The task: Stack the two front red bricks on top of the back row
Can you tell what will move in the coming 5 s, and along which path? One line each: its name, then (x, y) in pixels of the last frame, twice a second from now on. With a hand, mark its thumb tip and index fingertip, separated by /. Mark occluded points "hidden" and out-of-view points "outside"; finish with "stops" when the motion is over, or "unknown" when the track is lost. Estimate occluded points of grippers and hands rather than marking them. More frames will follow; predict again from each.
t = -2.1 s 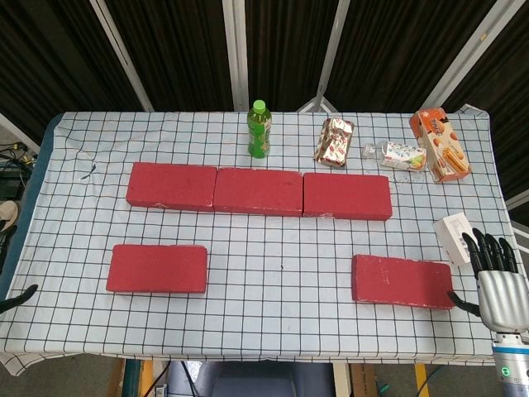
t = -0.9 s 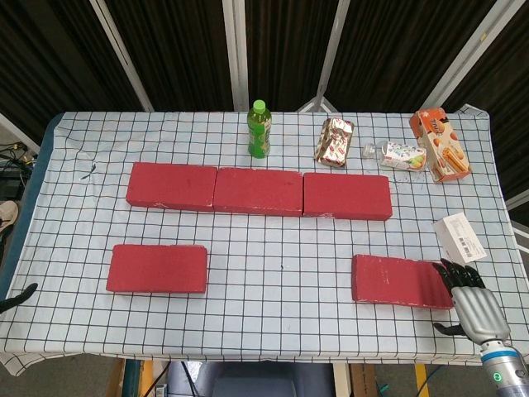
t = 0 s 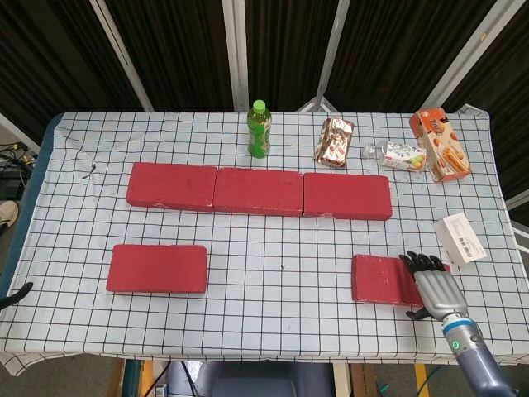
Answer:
scuffed red brick: (403, 282) (403, 282) (403, 282) (402, 279) (402, 278) (394, 264) (364, 230) (308, 191) (293, 186) stops
right robot hand: (407, 313)/(399, 256) (403, 307)/(393, 250) (400, 307)/(390, 251) (398, 304)/(388, 250) (398, 302)/(389, 251) (390, 289)/(380, 237) (359, 255)/(347, 203) (304, 215)/(294, 163) (288, 208)/(278, 158) (288, 203)/(278, 155) (289, 203)/(279, 156)

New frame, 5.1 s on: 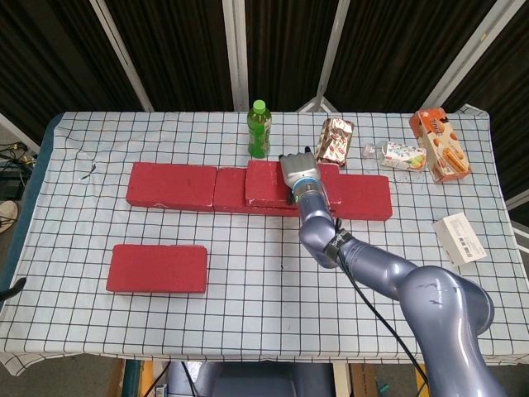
left robot hand: (25, 279)/(0, 222) (25, 279)/(0, 222) (24, 279)/(0, 222) (23, 279)/(0, 222) (23, 279)/(0, 222) (22, 279)/(0, 222) (26, 278)/(4, 221) (49, 281)/(30, 223) (80, 290)/(69, 231) (109, 298)/(108, 237) (131, 291)/(140, 233)
right robot hand: (289, 203)/(279, 156) (291, 206)/(281, 159) (291, 207)/(282, 160) (290, 206)/(280, 159) (290, 206)/(281, 158) (291, 205)/(281, 156) (303, 198)/(293, 143) (369, 214)/(368, 151) (427, 264)/(439, 201) (454, 312)/(476, 252) (454, 313)/(475, 253)

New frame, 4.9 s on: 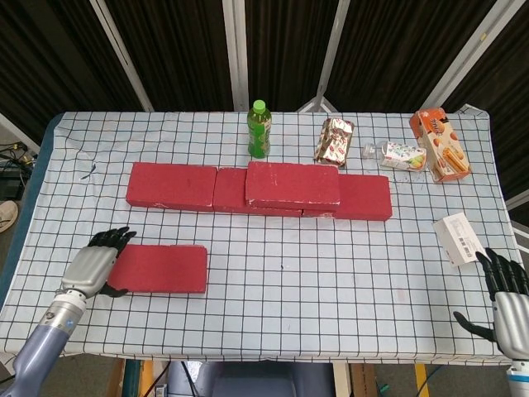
red brick: (158, 269) (158, 269) (158, 269) (158, 269) (158, 269) (157, 268) (155, 261) (154, 221) (164, 176) (184, 178) (195, 178)
left robot hand: (127, 291)/(136, 232) (145, 291)/(156, 236) (149, 292)/(162, 238) (149, 295)/(165, 241) (150, 294)/(166, 241) (148, 292)/(164, 241) (148, 285)/(163, 236) (141, 246)/(158, 194) (152, 198)/(168, 149) (175, 196)/(190, 151) (185, 196)/(202, 152)
right robot hand: (455, 313)/(476, 253) (450, 314)/(470, 254) (439, 319)/(451, 259) (434, 322)/(442, 262) (433, 322)/(442, 262) (434, 321)/(445, 261) (436, 321)/(447, 260) (434, 319)/(445, 260) (439, 311)/(451, 252) (444, 309)/(459, 251) (445, 308)/(460, 250)

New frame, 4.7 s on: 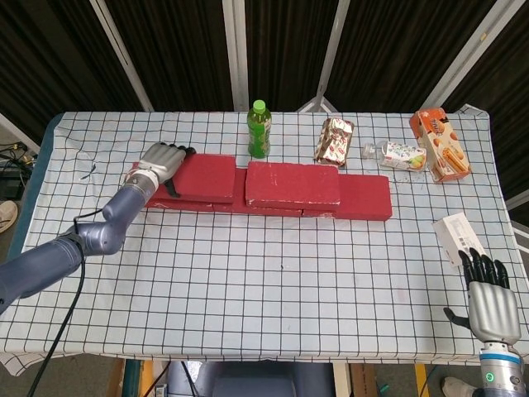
red brick: (188, 178) (199, 179) stops
left robot hand: (179, 195)/(195, 151) (188, 197)/(206, 153) (191, 196)/(207, 152) (192, 197)/(208, 154) (193, 198)/(209, 155) (194, 199)/(210, 156) (194, 199)/(209, 156) (193, 198)/(209, 154) (193, 198)/(210, 153) (170, 195)/(185, 146) (125, 198)/(134, 150)

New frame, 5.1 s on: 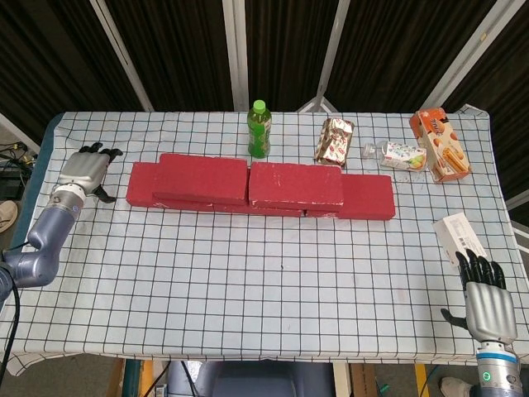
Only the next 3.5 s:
left robot hand: (115, 199)/(122, 153) (130, 208)/(140, 163) (137, 211)/(150, 167) (145, 212)/(157, 168) (144, 211)/(155, 169) (133, 210)/(141, 176) (91, 238)/(94, 189) (55, 279)/(47, 224)
right robot hand: (441, 309)/(456, 252) (442, 309)/(456, 252) (443, 309)/(457, 252) (443, 309)/(458, 252) (443, 309)/(458, 252) (443, 310)/(457, 252) (436, 308)/(447, 250) (432, 310)/(442, 251)

